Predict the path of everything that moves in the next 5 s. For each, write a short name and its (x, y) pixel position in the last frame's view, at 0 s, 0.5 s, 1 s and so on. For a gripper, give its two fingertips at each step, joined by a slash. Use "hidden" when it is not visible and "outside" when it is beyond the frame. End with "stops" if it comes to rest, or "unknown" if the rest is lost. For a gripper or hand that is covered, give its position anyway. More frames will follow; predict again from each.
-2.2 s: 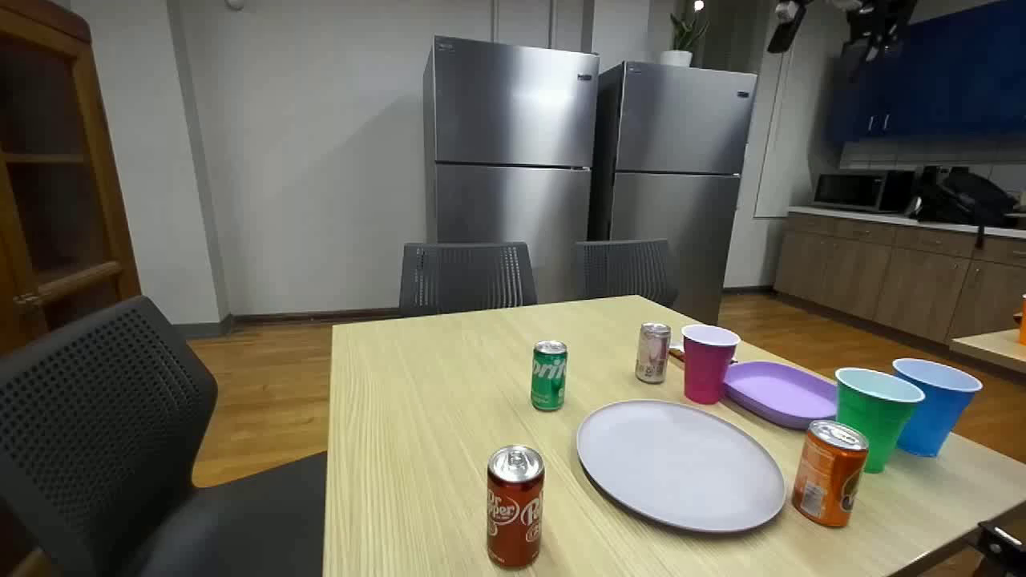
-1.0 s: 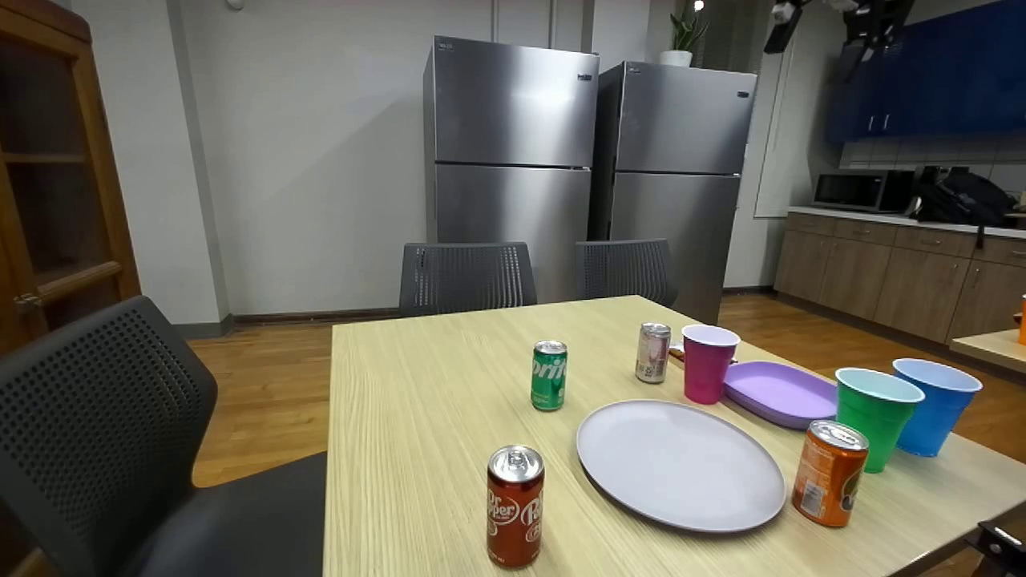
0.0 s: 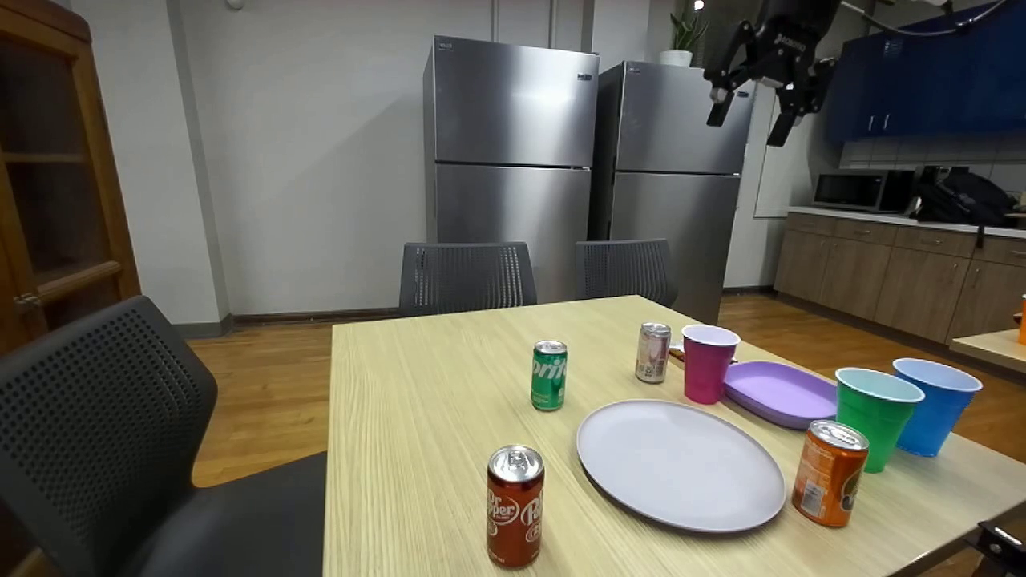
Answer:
gripper: (771, 146)/(717, 129) (749, 173)/(698, 161) (732, 200)/(683, 192) (711, 229)/(665, 224) (690, 255)/(647, 254) (681, 286)/(638, 288) (673, 309)/(630, 311) (673, 325)/(630, 328) (677, 335)/(634, 338) (676, 339)/(637, 342) (671, 342)/(642, 344)

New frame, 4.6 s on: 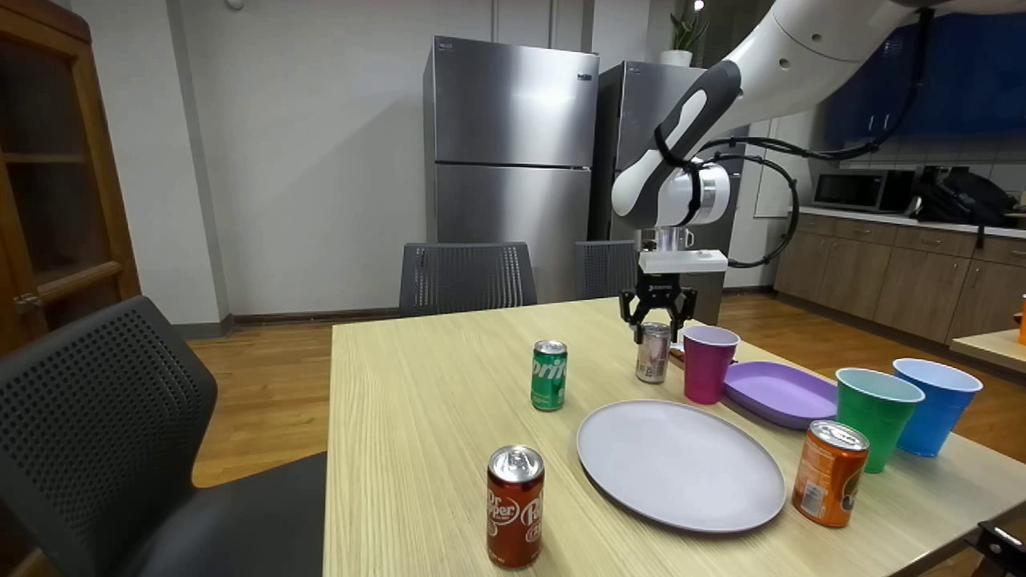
silver soda can: (652, 353) (652, 350) (652, 347) (655, 330) (666, 317) (692, 316) (727, 326) (761, 336) (772, 346) (783, 357) (783, 362)
gripper: (673, 341)/(639, 344) (671, 342)/(642, 344) (670, 338)/(641, 340) (668, 320)/(639, 322) (680, 307)/(651, 308) (710, 305)/(679, 306) (745, 312)/(713, 312) (782, 326)/(746, 325) (800, 342)/(763, 341) (806, 347)/(768, 345) (804, 353)/(767, 350)

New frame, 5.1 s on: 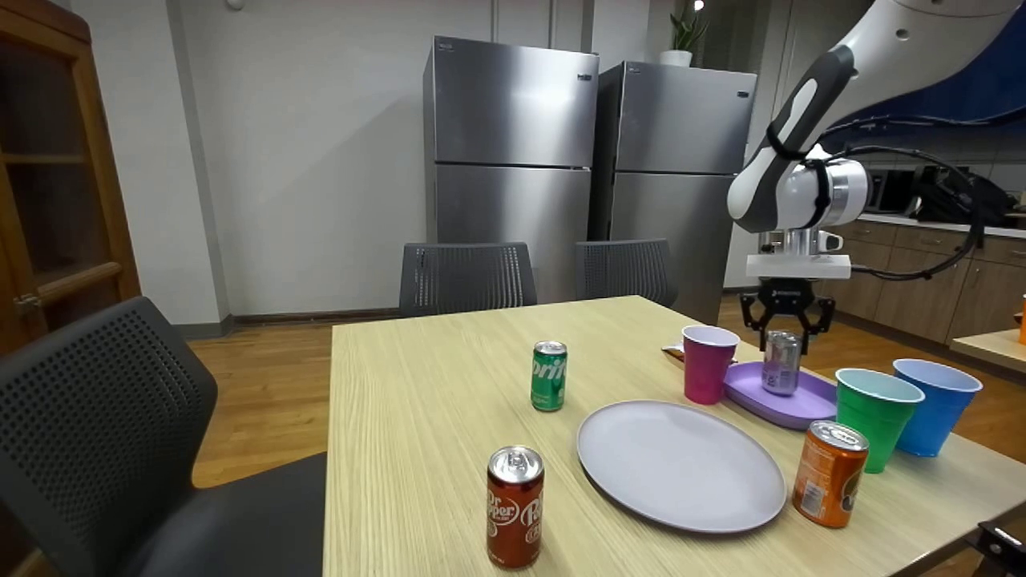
gripper: (804, 353)/(766, 351) (811, 346)/(756, 342) (809, 326)/(754, 321) (802, 295)/(747, 289) (784, 299)/(728, 291) (777, 324)/(719, 315) (778, 336)/(719, 328) (775, 349)/(718, 341) (758, 357)/(727, 352) (736, 348)/(734, 348) (723, 334)/(720, 334)

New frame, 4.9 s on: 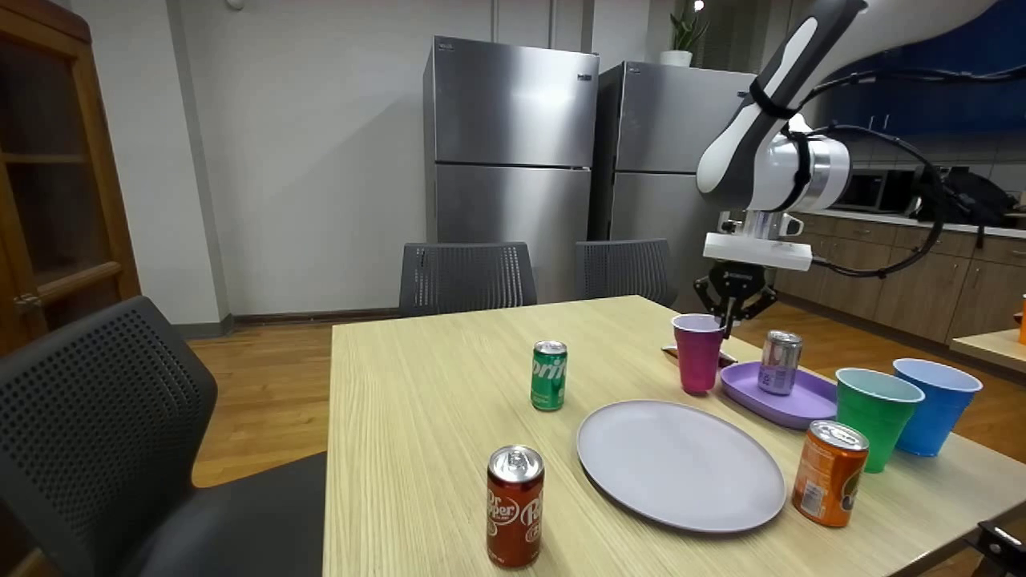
pink plastic cup: (699, 353) (683, 334) (678, 340) (675, 356) (674, 373) (670, 383) stops
gripper: (726, 337)/(723, 337) (710, 318)/(707, 318) (706, 323)/(703, 323) (707, 341)/(704, 341) (704, 355)/(701, 355) (702, 365)/(699, 365) (693, 364)/(690, 364) (691, 365)/(681, 363) (707, 360)/(664, 354) (712, 333)/(655, 324) (701, 311)/(644, 301)

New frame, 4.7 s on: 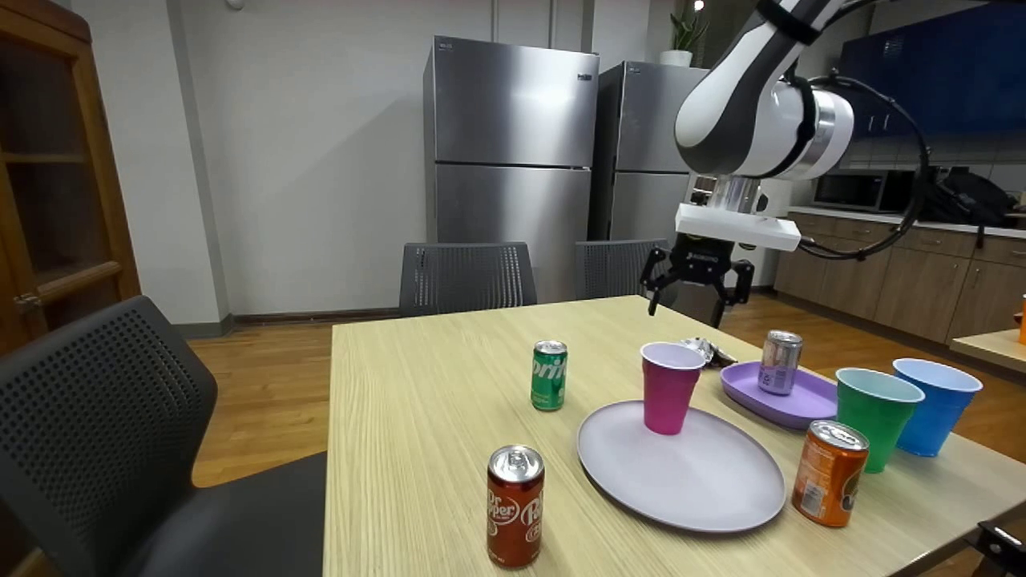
gripper: (711, 325)/(654, 315) (691, 307)/(635, 298) (671, 305)/(614, 297) (673, 308)/(617, 300) (653, 314)/(599, 309) (618, 317)/(568, 314) (588, 329)/(540, 329) (575, 340)/(529, 342) (570, 350)/(524, 355) (569, 356)/(524, 361) (565, 358)/(520, 364)

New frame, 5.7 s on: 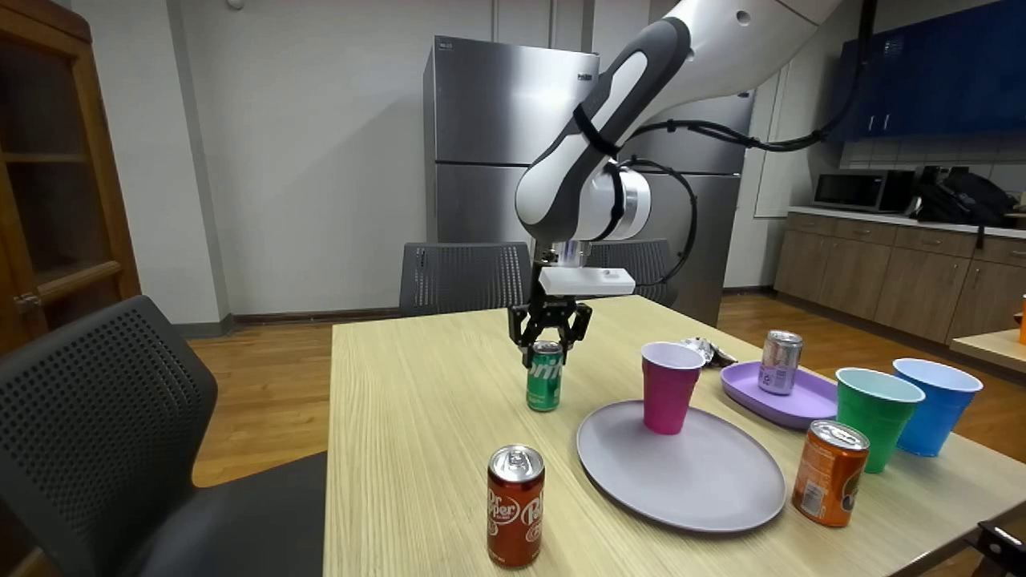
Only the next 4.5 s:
green Sprite can: (545, 377) (544, 366) (563, 343) (598, 332) (643, 333) (686, 342) (722, 350) (744, 350) (755, 350) (762, 353)
gripper: (558, 364)/(529, 367) (557, 355)/(527, 359) (575, 333)/(546, 335) (612, 325)/(583, 325) (656, 324)/(625, 324) (706, 334)/(672, 333) (744, 341)/(707, 339) (765, 341)/(727, 338) (776, 341)/(739, 338) (783, 344)/(745, 339)

